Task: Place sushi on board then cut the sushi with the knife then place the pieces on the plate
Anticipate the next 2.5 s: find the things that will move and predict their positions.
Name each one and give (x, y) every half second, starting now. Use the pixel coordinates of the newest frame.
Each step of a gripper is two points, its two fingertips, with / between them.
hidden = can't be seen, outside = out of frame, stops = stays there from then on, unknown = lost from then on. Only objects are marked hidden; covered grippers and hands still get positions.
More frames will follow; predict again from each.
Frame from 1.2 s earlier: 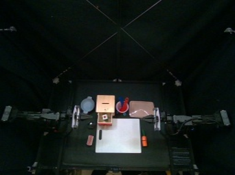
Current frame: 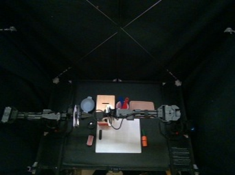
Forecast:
robot's left gripper: (90, 113)/(90, 113) (88, 103)/(88, 103) (87, 101)/(87, 101) stops
robot's right gripper: (105, 121)/(104, 114) (106, 121)/(105, 113) (107, 120)/(106, 112) (107, 120)/(106, 113) (117, 116)/(116, 108) (124, 126)/(125, 119)

